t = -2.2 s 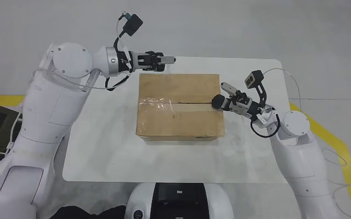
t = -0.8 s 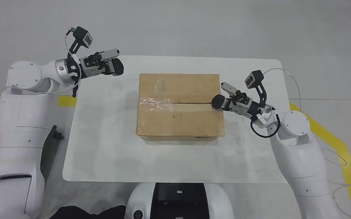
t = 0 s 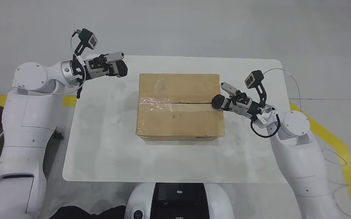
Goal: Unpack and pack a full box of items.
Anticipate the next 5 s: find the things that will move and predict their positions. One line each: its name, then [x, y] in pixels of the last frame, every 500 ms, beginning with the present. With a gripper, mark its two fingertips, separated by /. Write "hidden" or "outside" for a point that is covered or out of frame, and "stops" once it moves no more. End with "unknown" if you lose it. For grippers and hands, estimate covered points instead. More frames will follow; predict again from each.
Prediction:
robot's left gripper: [127, 69]/[123, 55] [127, 69]/[123, 55] [135, 54]/[129, 39] [131, 55]/[124, 39] stops
robot's right gripper: [223, 83]/[213, 101] [223, 83]/[213, 101] [223, 83]/[213, 101] [223, 83]/[213, 101] [223, 82]/[213, 100] [233, 70]/[217, 89] [187, 65]/[179, 88] [149, 74]/[149, 98] [119, 84]/[130, 106] [122, 84]/[136, 106] [136, 78]/[148, 102]

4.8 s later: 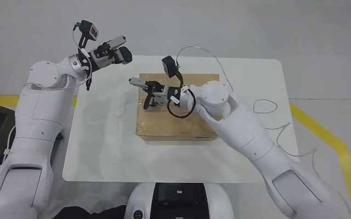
clear packing tape strip: [154, 105] [157, 104] [160, 103] [162, 101] [164, 100] [164, 99] [163, 98] [166, 98] [173, 102] [172, 102] [169, 103]
robot's right gripper: [130, 79]/[143, 102] [143, 79]/[156, 102] [161, 75]/[170, 98] [165, 71]/[180, 85] [166, 71]/[181, 82] [165, 79]/[175, 86] [169, 81]/[169, 81] [179, 75]/[180, 76] [198, 74]/[200, 86] [182, 76]/[184, 89] [144, 78]/[155, 98]

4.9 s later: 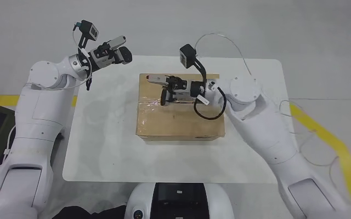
clear packing tape strip: [169, 103] [168, 103] [171, 105] [176, 105] [179, 106] stops
robot's right gripper: [149, 76]/[157, 96] [140, 83]/[156, 103] [160, 83]/[179, 102] [177, 87]/[197, 106] [199, 82]/[216, 105] [204, 74]/[211, 98] [194, 72]/[200, 97] [207, 72]/[213, 97] [217, 70]/[219, 95] [197, 68]/[198, 90] [235, 53]/[230, 74]

